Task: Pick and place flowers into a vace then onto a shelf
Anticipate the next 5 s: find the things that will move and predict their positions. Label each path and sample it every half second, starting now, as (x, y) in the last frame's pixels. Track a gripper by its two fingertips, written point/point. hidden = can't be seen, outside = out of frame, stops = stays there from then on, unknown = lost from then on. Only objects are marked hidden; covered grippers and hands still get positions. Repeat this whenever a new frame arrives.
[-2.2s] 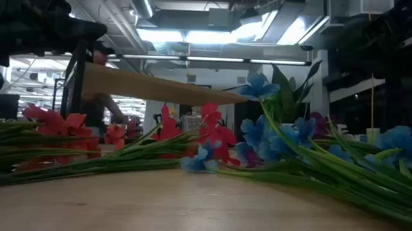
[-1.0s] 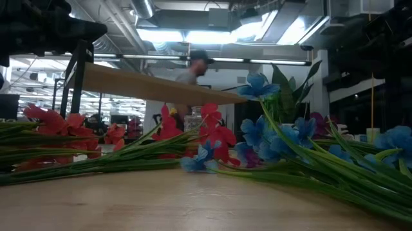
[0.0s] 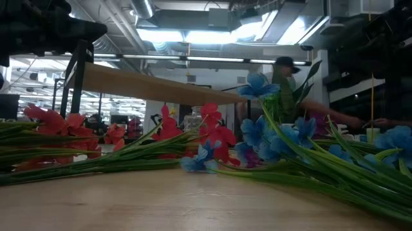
robot's left gripper: (106, 29)/(106, 29) (106, 29)/(106, 29) (106, 29)/(106, 29) (106, 29)/(106, 29) (106, 29)/(106, 29) (106, 28)/(105, 28) outside (122, 2)/(122, 2) outside outside outside
robot's right gripper: (332, 59)/(330, 60) (332, 59)/(330, 60) (332, 59)/(330, 60) (332, 59)/(330, 60) (332, 59)/(330, 60) (332, 59)/(330, 60) (331, 42)/(331, 42) (336, 31)/(335, 32) (358, 29)/(358, 30) (407, 26)/(407, 26) outside

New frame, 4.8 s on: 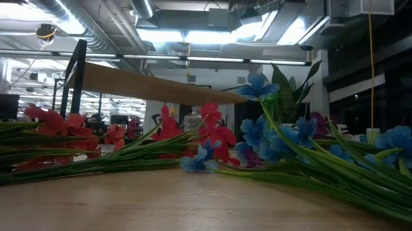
white flower bunch: (364, 139) (364, 139) (364, 139) (364, 139) (364, 139) (364, 139) (363, 139) (363, 138) (363, 138) (366, 133) (364, 113)

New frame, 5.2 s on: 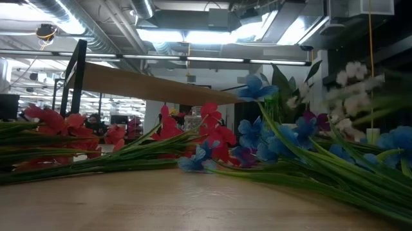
white flower bunch: (362, 103) (350, 66) (337, 40) (323, 19) (316, 6) (312, 4) (288, 6) (266, 11) (265, 18) (263, 25) (261, 32)
robot's right gripper: outside outside (405, 34)/(405, 34) (364, 28)/(364, 28) (324, 3)/(324, 3) outside outside (260, 19)/(260, 19) (265, 29)/(265, 29) (265, 40)/(265, 40) (260, 53)/(260, 53)

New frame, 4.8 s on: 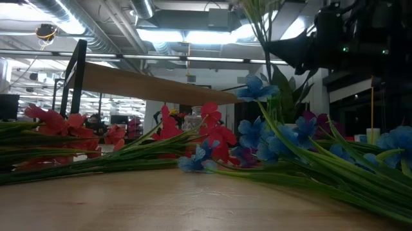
white flower bunch: (263, 29) (259, 37) (258, 41) (257, 45) (257, 50) (257, 52) (256, 58) (255, 61) stops
robot's right gripper: (262, 48)/(262, 48) (263, 60)/(263, 60) (263, 65)/(263, 65) (262, 69)/(262, 69) (264, 76)/(264, 76) (265, 76)/(265, 76) (265, 77)/(266, 79) (277, 74)/(278, 76) (284, 51)/(283, 55) (269, 21)/(267, 24) outside

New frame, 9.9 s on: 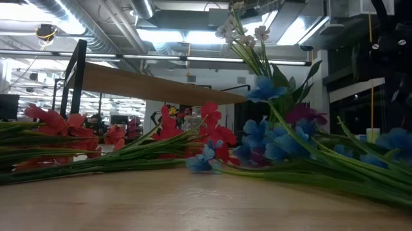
blue flower bunch: (324, 162) (332, 151) (330, 130) (325, 134) (324, 145) (331, 147) (335, 149) stops
purple flower bunch: (327, 144) (336, 130) (331, 100) (326, 97) (326, 109) (332, 120) (336, 132) (334, 141) (333, 144) stops
robot's right gripper: outside outside (402, 104)/(402, 105) (380, 80)/(380, 80) (390, 144)/(390, 144) (395, 144)/(394, 142) (409, 150)/(406, 147) (408, 143)/(397, 128) outside/(394, 101) outside outside

